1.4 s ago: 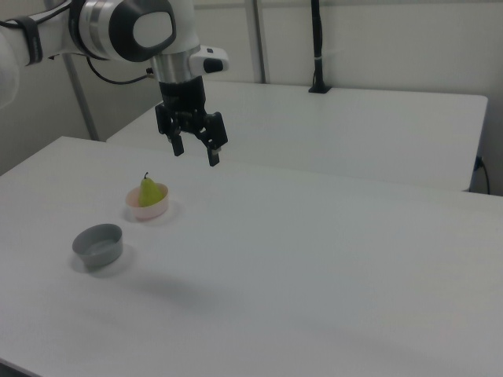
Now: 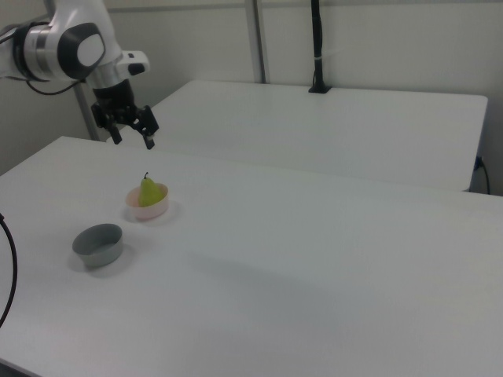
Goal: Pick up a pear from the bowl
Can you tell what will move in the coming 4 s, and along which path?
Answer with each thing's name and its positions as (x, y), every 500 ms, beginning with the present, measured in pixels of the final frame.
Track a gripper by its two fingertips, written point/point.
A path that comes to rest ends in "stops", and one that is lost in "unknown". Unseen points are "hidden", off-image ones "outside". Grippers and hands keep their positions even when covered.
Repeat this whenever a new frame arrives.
green pear: (150, 195) (150, 195) (150, 195) (150, 195) (157, 187) (175, 166) (197, 171) (216, 207) (219, 232)
gripper: (151, 148)/(121, 143) (148, 170)/(121, 167) (159, 194)/(133, 193) (163, 198)/(138, 197) (161, 194)/(141, 193) (161, 152)/(141, 148) (225, 168)/(202, 165) (229, 211)/(205, 209) (231, 232)/(206, 231)

